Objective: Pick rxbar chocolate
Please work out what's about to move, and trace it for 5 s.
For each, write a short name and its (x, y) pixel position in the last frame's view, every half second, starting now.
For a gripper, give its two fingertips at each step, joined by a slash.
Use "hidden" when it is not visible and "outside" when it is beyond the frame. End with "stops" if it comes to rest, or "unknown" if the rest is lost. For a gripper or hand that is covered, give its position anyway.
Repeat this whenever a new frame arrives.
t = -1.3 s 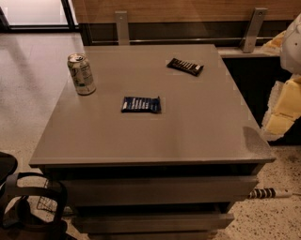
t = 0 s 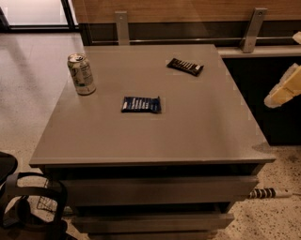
robot gripper with yellow fingers: (268, 102)/(294, 37) (258, 91)/(289, 37) (254, 86)/(286, 37) (251, 84)/(281, 37) (240, 78)/(267, 36) (233, 77)/(257, 39) (225, 77)/(247, 42) (216, 77)/(237, 45) (206, 76)/(226, 47) (198, 76)/(218, 48) (190, 76)/(211, 49)

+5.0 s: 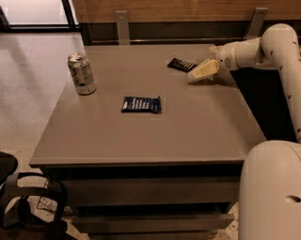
black chocolate RXBAR: (185, 67) (185, 67) (185, 67) (185, 67) (185, 67) (185, 67) (184, 67) (184, 67) (183, 67) (183, 64) (185, 53)
robot gripper with yellow fingers: (190, 76)/(211, 49) (185, 77)/(206, 50) (183, 78)/(204, 51) (181, 78)/(199, 56) (180, 78)/(198, 57) (180, 77)/(196, 57) (181, 72)/(190, 60) (182, 70)/(189, 61) (183, 69)/(188, 61) (183, 66)/(188, 58) (186, 56)/(191, 46)

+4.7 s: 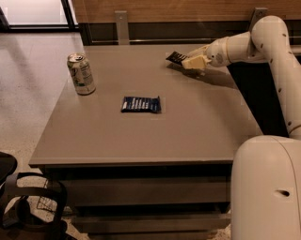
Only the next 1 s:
black chocolate RXBAR: (183, 61) (186, 49) (186, 39)
robot gripper with yellow fingers: (184, 64)/(189, 55) (186, 53)/(191, 42) (187, 44)/(191, 31)

